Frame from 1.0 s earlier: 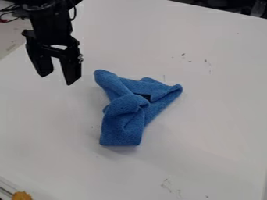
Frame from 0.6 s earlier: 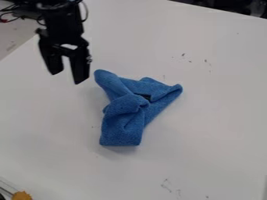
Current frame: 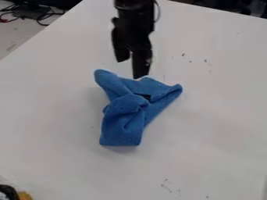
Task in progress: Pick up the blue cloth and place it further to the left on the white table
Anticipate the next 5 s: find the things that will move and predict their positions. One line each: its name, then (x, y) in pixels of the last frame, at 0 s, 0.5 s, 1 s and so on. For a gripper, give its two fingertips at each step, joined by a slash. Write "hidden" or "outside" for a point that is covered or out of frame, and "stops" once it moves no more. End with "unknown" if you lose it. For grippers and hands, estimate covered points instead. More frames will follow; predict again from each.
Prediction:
blue cloth: (132, 104) (132, 104) (132, 104) (132, 104) (132, 103) (133, 94) (133, 84) (134, 75) (123, 71) (105, 72) (87, 74)
black robot gripper: (123, 60)/(140, 76) (148, 68)/(159, 87) (141, 82)/(150, 100) (141, 89)/(149, 105) (145, 96)/(149, 104) (144, 85)/(148, 92) (144, 74)/(147, 80) (144, 63)/(146, 68) (132, 57)/(134, 62) (113, 58)/(115, 63) (93, 59)/(96, 64)

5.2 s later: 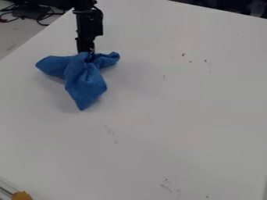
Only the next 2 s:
black robot gripper: (86, 59)/(88, 64) (78, 56)/(84, 62) (74, 44)/(83, 52) (83, 30)/(94, 37) (100, 20)/(112, 28)

